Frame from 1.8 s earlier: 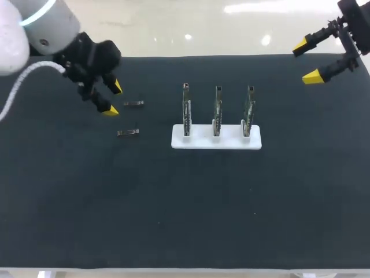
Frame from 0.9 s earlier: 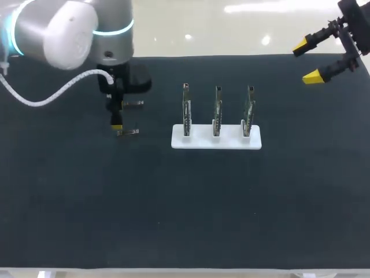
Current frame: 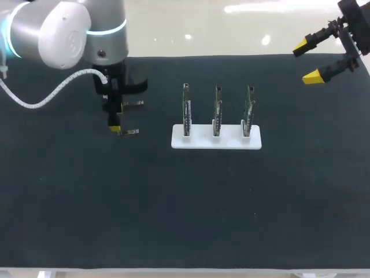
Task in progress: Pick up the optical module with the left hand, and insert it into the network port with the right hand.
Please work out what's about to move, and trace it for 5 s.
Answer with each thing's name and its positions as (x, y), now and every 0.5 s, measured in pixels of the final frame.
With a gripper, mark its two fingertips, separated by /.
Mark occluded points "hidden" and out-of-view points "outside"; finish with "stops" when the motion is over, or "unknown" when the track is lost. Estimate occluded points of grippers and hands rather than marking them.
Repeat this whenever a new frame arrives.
small metal optical module: (128, 133) (128, 133) (128, 133) (128, 133) (128, 133) (128, 133) (129, 127) (130, 119) (128, 109) (122, 96) (116, 83)
robot's left gripper: (118, 110)/(116, 132) (117, 111)/(114, 132) (118, 116)/(115, 138) (118, 120)/(116, 143) (119, 122)/(117, 145) (120, 124)/(118, 145) (120, 130)/(119, 142) (122, 122)/(122, 132) (121, 109)/(120, 119) (121, 95)/(119, 105) (114, 86)/(110, 97)

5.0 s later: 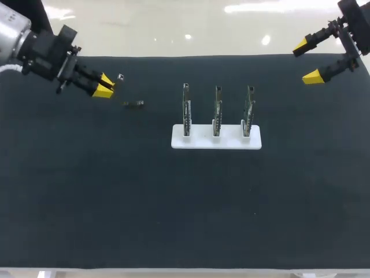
small metal optical module: (116, 83) (115, 83) (121, 68) (148, 63) (164, 65) (176, 68) (183, 70) (184, 71) stops
robot's left gripper: (114, 86)/(110, 97) (113, 86)/(109, 97) (119, 73)/(114, 84) (152, 69)/(149, 81) (170, 71)/(168, 83) (181, 73)/(179, 84) (185, 73)/(184, 84) (187, 76)/(185, 87) stops
robot's right gripper: (304, 80)/(295, 55) (304, 80)/(295, 55) (304, 80)/(295, 55) (304, 80)/(295, 54) (304, 80)/(295, 55) (304, 80)/(295, 54) (304, 80)/(295, 54) (304, 80)/(295, 54) (304, 80)/(295, 54) (293, 72)/(284, 48) (245, 60)/(243, 37)

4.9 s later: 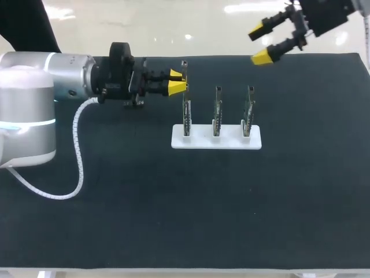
robot's left gripper: (186, 76)/(185, 88) (186, 77)/(185, 88) (186, 76)/(185, 88) (186, 77)/(185, 88) (186, 77)/(185, 88) (186, 77)/(185, 88) (186, 77)/(185, 88) (186, 76)/(185, 88) (186, 76)/(185, 88) (186, 77)/(185, 89) (187, 69)/(184, 96)
robot's right gripper: (254, 61)/(251, 39) (216, 61)/(218, 37) (195, 64)/(199, 40) (186, 65)/(191, 42) (184, 68)/(188, 45) (176, 74)/(182, 50) (177, 78)/(182, 53) (180, 77)/(184, 56) (181, 71)/(182, 63) (181, 69)/(181, 65) (180, 70)/(181, 66)

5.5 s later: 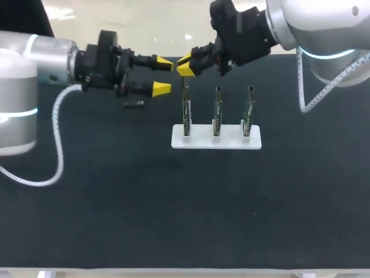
small metal optical module: (184, 76) (184, 76) (183, 75) (182, 75) (195, 76) (214, 76) (224, 76) (222, 77) (221, 78) stops
robot's left gripper: (172, 64)/(169, 90) (144, 59)/(138, 85) (130, 56)/(117, 81) stops
robot's right gripper: (180, 71)/(181, 67) (180, 71)/(181, 67) (179, 69)/(180, 65) (178, 69)/(179, 65) (189, 72)/(189, 68) (217, 70)/(217, 66) (222, 71)/(221, 67) (220, 71)/(219, 67) stops

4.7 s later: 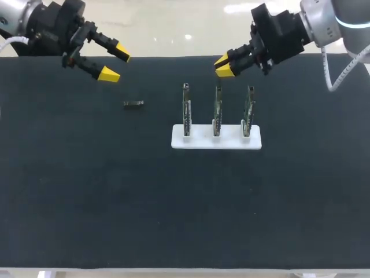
small metal optical module: (220, 79) (220, 81) (220, 84) (219, 88) (219, 92) stops
robot's right gripper: (218, 72)/(217, 68) (218, 73)/(218, 69) (220, 74)/(219, 70) (220, 75)/(219, 71) (220, 80)/(218, 67) (221, 82)/(219, 71) (217, 83)/(217, 83) (217, 84)/(217, 83) (217, 80)/(217, 80) (232, 72)/(232, 71) (276, 71)/(276, 71)

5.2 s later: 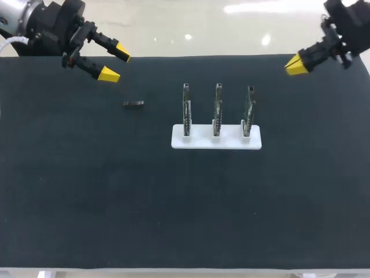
robot's left gripper: (130, 56)/(117, 80) (130, 56)/(117, 80) (130, 56)/(117, 80) (126, 58)/(114, 82) (121, 59)/(118, 81) (122, 66)/(121, 90) (122, 75)/(122, 98) (127, 78)/(126, 100) (126, 82)/(125, 103) (126, 88)/(125, 109) (127, 91)/(125, 111)
robot's right gripper: (288, 71)/(288, 71) (300, 69)/(299, 66) (303, 78)/(296, 58) stops

